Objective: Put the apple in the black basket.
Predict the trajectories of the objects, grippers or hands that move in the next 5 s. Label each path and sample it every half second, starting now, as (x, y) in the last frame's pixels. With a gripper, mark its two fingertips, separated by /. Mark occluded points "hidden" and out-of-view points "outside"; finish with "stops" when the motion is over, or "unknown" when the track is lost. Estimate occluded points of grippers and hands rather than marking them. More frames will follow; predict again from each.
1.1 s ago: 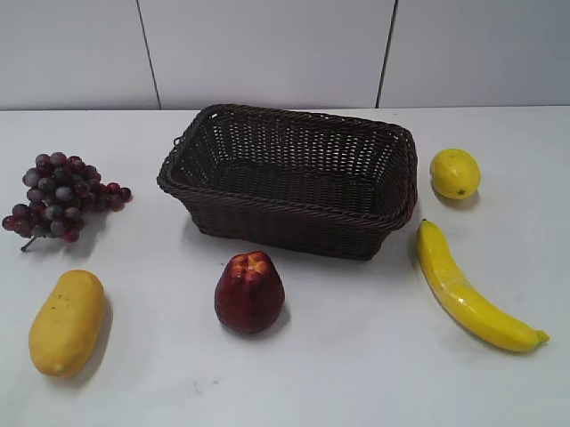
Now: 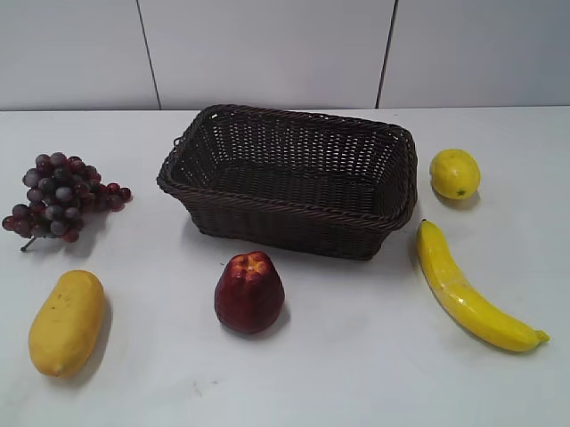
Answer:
red apple: (249, 293) (249, 293) (249, 293) (249, 293) (249, 293) (244, 282) (250, 225) (275, 133) (291, 162) (290, 181) (290, 182)
robot's left gripper: outside outside (128, 165)/(175, 186) (217, 236)/(256, 275) (226, 255)/(263, 292) (234, 260)/(263, 289) (229, 236)/(259, 266) (255, 70)/(293, 92) (279, 169)/(308, 189) (277, 156)/(314, 182) (237, 34)/(282, 59)

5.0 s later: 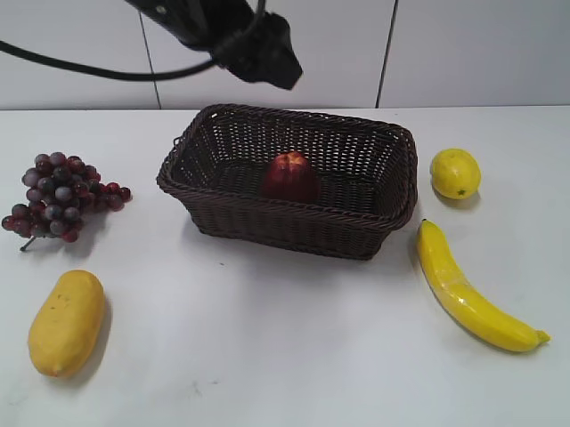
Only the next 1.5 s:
robot's left gripper: (248, 45)/(292, 72) (3, 11)/(56, 20) outside outside

